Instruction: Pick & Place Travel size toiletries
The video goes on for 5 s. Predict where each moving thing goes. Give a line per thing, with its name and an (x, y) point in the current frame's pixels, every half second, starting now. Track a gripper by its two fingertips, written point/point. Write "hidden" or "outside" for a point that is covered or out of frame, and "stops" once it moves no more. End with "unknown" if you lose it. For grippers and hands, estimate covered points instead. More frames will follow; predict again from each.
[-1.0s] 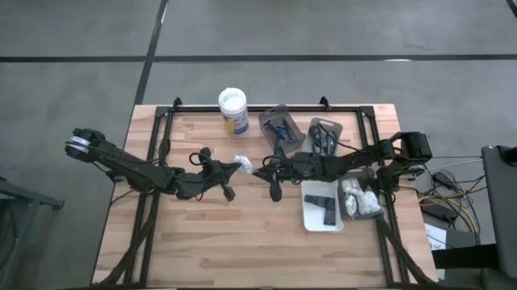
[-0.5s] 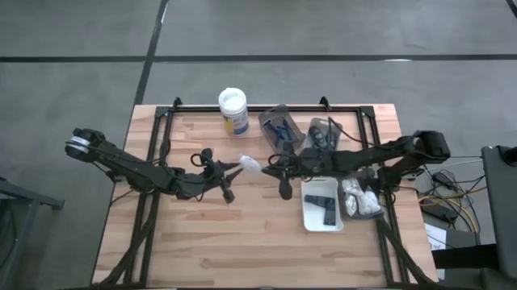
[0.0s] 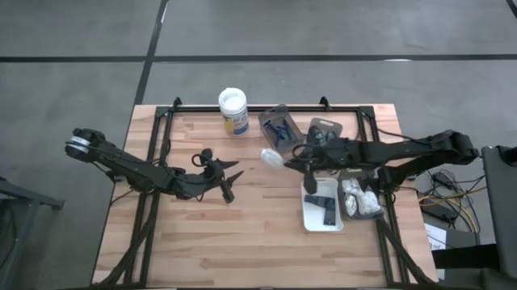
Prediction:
white plastic-wrapped packet: (273, 159) (302, 165) (330, 171) (354, 176) (358, 178) (360, 181) (361, 183) (361, 185) stops
robot's left gripper: (238, 161)/(243, 170) (238, 165)/(243, 173) (238, 165)/(243, 173) (238, 165)/(243, 173) (238, 165)/(243, 173) (238, 165)/(243, 173) (238, 165)/(243, 173) (240, 170)/(243, 180) (237, 182)/(237, 192) (220, 179)/(219, 189) (217, 177)/(216, 187)
robot's right gripper: (283, 165)/(283, 165) (320, 167)/(320, 167) (346, 175)/(346, 175) (366, 177)/(366, 177) (371, 179)/(372, 179) (369, 181)/(373, 177) (366, 181)/(374, 176) (347, 179)/(352, 172) (320, 190)/(317, 176) (319, 194)/(313, 177) (320, 195)/(314, 176)

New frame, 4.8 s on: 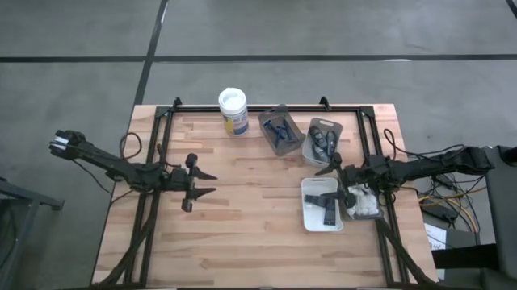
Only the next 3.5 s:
robot's left gripper: (217, 178)/(216, 188) (217, 177)/(216, 187) (211, 184)/(209, 194) (199, 179)/(196, 189) (201, 182)/(198, 192) (202, 183)/(199, 193) (205, 186)/(202, 195) (209, 177)/(208, 185)
robot's right gripper: (320, 194)/(314, 176) (319, 195)/(313, 177) (318, 194)/(314, 178) (322, 191)/(317, 176) (335, 185)/(331, 171) (333, 189)/(329, 175) (331, 193)/(325, 177) (326, 183)/(323, 166)

